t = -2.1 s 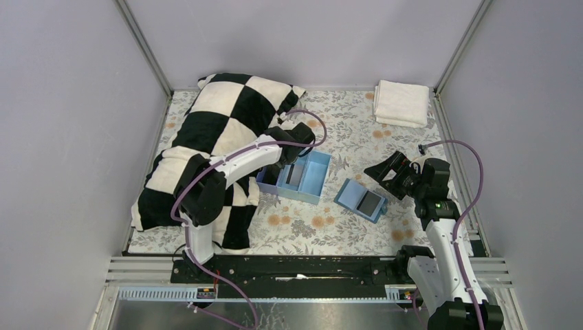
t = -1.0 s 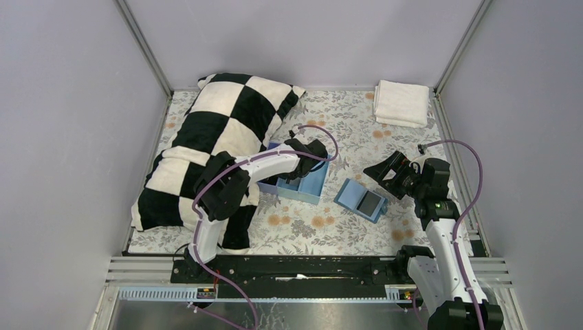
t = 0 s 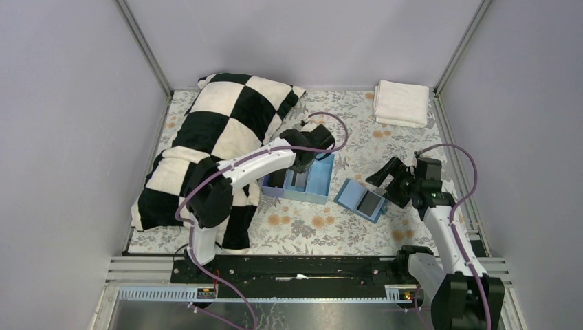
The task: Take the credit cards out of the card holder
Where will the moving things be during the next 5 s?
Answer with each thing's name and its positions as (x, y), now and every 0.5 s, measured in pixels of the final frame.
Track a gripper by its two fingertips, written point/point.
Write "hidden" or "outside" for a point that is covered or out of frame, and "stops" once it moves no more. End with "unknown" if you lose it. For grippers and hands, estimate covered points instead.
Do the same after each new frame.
black credit card: (369, 203) (369, 203) (369, 203) (368, 203) (367, 202) (366, 201) (365, 201) (363, 199) (356, 190) (347, 187) (340, 167)
robot's left gripper: (285, 165)/(291, 167) (348, 186)/(356, 189) (358, 202)/(366, 204) (354, 199)/(360, 201) (355, 200)/(360, 201) (358, 201)/(361, 202) (360, 202)/(360, 202) (355, 199)/(355, 199) (350, 191)/(350, 191) (342, 188)/(342, 188) (337, 169)/(337, 169)
robot's right gripper: (367, 179)/(384, 193) (375, 194)/(382, 199) (373, 201)/(378, 204) (373, 202)/(377, 206) (371, 200)/(375, 204) (371, 200)/(375, 204) (371, 200)/(375, 204) (371, 200)/(375, 204) (370, 200)/(375, 204) stops

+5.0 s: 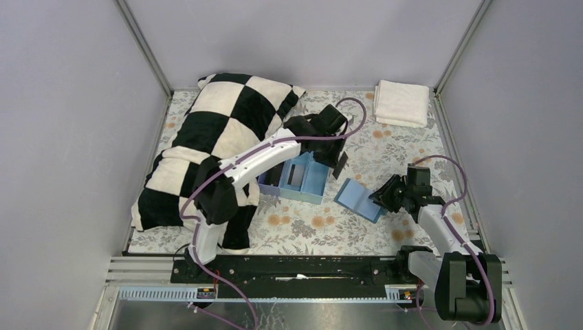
blue card holder: (361, 201) (361, 201) (361, 201) (361, 201) (361, 201) (361, 200) (360, 200) (360, 200) (378, 184) (387, 177) (387, 177)
black credit card: (340, 165) hidden (276, 171) (275, 172) hidden hidden hidden hidden hidden (274, 172) (274, 172)
robot's left gripper: (336, 167)/(336, 167) (277, 153)/(277, 153) (272, 166)/(272, 166) (270, 170)/(275, 172) (335, 174)/(342, 177) (349, 198)/(355, 201) (351, 199)/(356, 201) (354, 199)/(359, 201) (357, 168)/(365, 171) (305, 149)/(319, 154) (263, 153)/(278, 156)
robot's right gripper: (369, 196)/(374, 200) (368, 195)/(373, 199) (368, 194)/(373, 199) (368, 194)/(374, 199) (371, 194)/(377, 200) (373, 200)/(381, 207) (372, 198)/(375, 202) (373, 199)/(373, 199) (393, 172)/(406, 186) (379, 149)/(401, 160) (379, 142)/(404, 151)

